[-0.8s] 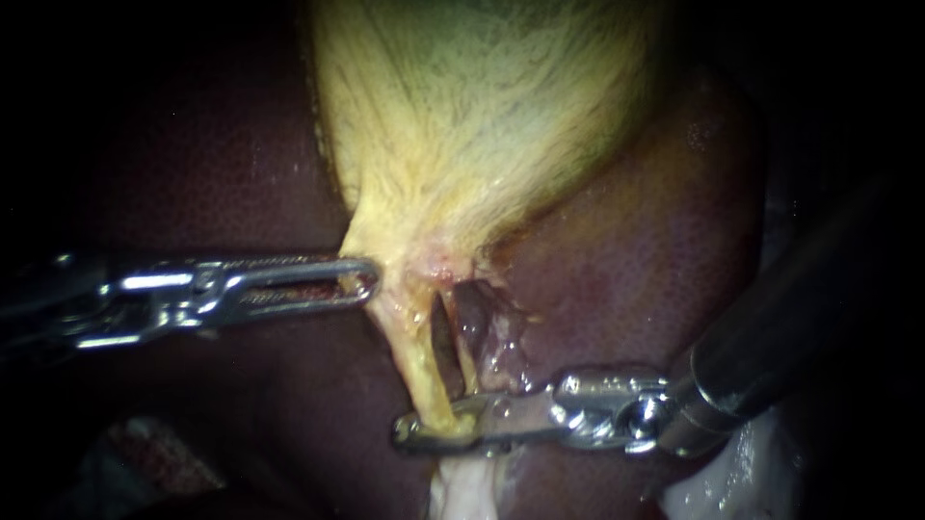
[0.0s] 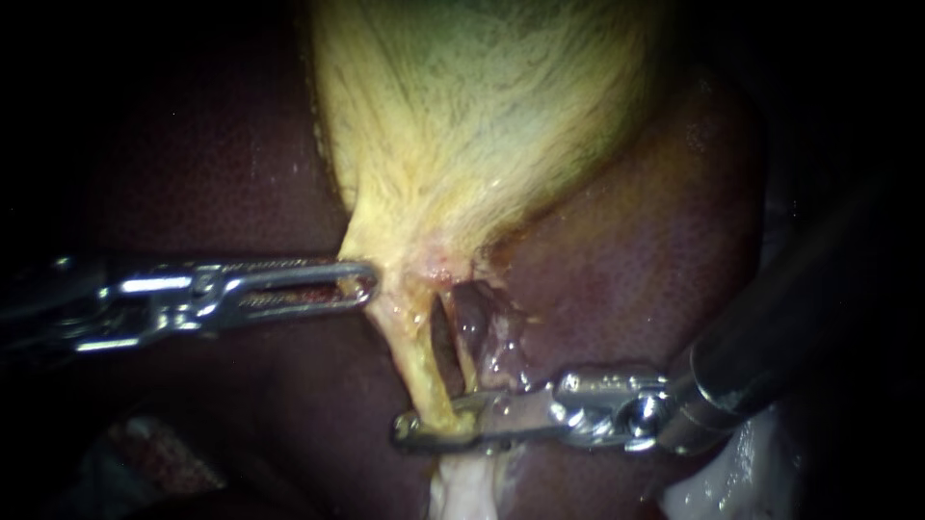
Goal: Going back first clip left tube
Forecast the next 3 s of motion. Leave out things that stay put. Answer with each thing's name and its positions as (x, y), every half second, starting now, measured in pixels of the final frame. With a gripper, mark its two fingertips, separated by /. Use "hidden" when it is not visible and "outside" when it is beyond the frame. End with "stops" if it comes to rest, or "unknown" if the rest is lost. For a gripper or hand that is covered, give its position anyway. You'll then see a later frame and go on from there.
small pale plastic clip: (437, 428) (437, 421) (436, 416) (435, 413) (432, 409) (434, 406) (439, 404)
left gripper: (377, 273)/(371, 289) (376, 274)/(371, 290) (375, 275)/(369, 291) (370, 276)/(364, 292) (370, 276)/(364, 292) (373, 274)/(367, 290) (409, 264)/(402, 280)
right gripper: (399, 422)/(393, 441) (405, 397)/(397, 450) (414, 374)/(406, 456) (438, 357)/(432, 445) (523, 308)/(526, 397) (561, 282)/(561, 380) (562, 286)/(564, 386)

